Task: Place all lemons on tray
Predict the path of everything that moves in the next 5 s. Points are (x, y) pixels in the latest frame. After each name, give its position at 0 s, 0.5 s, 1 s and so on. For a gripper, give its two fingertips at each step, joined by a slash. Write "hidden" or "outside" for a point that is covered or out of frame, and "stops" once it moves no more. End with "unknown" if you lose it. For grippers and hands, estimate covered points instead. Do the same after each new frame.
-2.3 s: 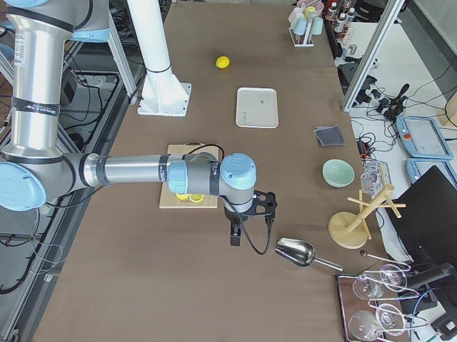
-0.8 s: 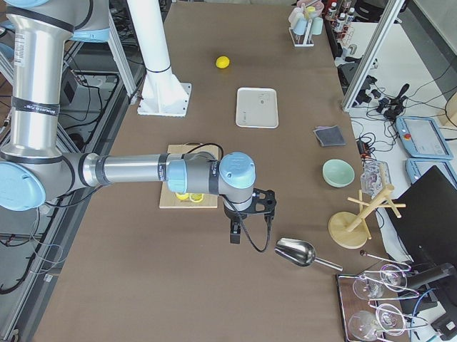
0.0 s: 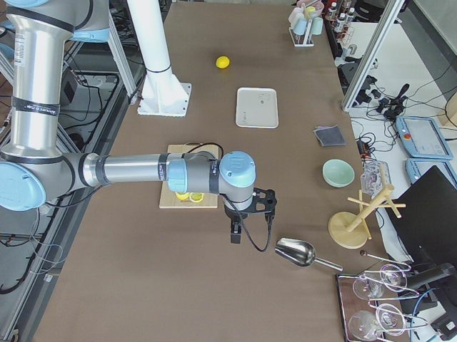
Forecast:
robot's left gripper: outside outside outside outside outside/(273, 3) (271, 5)/(272, 9) (270, 7)/(271, 10) (270, 7)/(271, 10) (269, 7)/(271, 10) (265, 9)/(266, 12) (262, 9)/(264, 12)
robot's right gripper: (239, 213)/(237, 238) (241, 208)/(239, 233) (248, 200)/(247, 225) (251, 193)/(250, 217) (252, 188)/(251, 212) (255, 174)/(254, 197) (260, 160)/(255, 178) (258, 151)/(250, 166) (257, 164)/(250, 179) (256, 166)/(249, 181) (250, 162)/(244, 177)

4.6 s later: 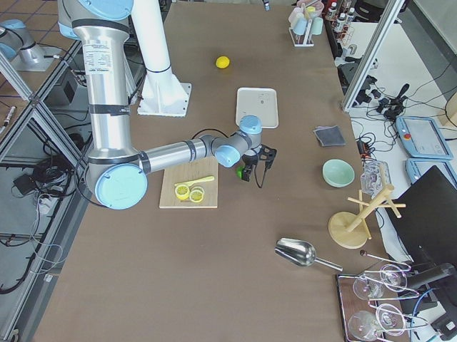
green lemon: (243, 172) (243, 172) (243, 172) (244, 170) (246, 155) (249, 146) (251, 139) (253, 127) (254, 116) (254, 114) (254, 112)
robot's left gripper: (264, 9)/(266, 12) (262, 9)/(264, 12) (261, 9)/(263, 12) (261, 9)/(263, 12) (259, 11)/(261, 14) (247, 25)/(250, 28) (232, 41)/(236, 45) (223, 50)/(226, 56) (219, 58)/(223, 64) (219, 58)/(222, 65) (221, 63)/(223, 68)
robot's right gripper: (255, 165)/(248, 180) (249, 162)/(242, 177) (244, 163)/(238, 177) (241, 165)/(238, 174) (244, 148)/(240, 157) (247, 140)/(242, 149) (249, 132)/(245, 142) (249, 122)/(247, 132) (250, 112)/(249, 121) stops

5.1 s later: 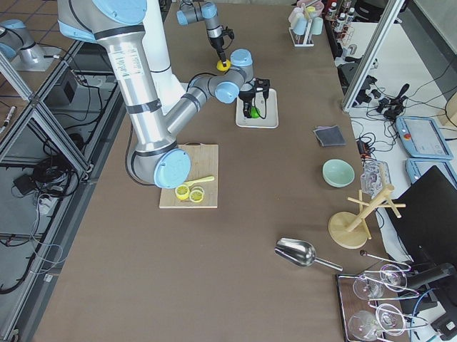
green lemon: (253, 112) (258, 109) (262, 107) (262, 109) (261, 112) stops
yellow lemon: (224, 65) hidden hidden hidden hidden (261, 95) stops
robot's left gripper: (221, 64)/(223, 68) (229, 62)/(232, 66) (242, 76)/(246, 80) (254, 86)/(258, 90) (256, 85)/(260, 89) (256, 83)/(261, 88) (267, 60)/(269, 67) (277, 30)/(276, 39) (271, 18)/(270, 27) (266, 1)/(263, 8) outside
robot's right gripper: (250, 108)/(249, 117) (252, 105)/(251, 114) (258, 103)/(257, 111) (260, 105)/(259, 113) (257, 109)/(256, 116) (258, 104)/(257, 116) (273, 97)/(273, 111) (280, 116)/(282, 131) (278, 138)/(281, 153) (260, 169)/(265, 188) (237, 212)/(240, 237)

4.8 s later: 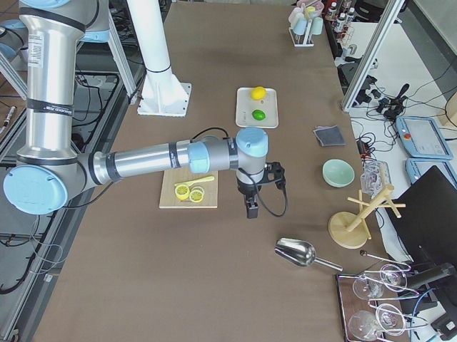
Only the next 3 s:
robot's right gripper: (244, 196)/(249, 218) (235, 220)/(237, 245) (243, 215)/(245, 240) (248, 211)/(249, 236) stops

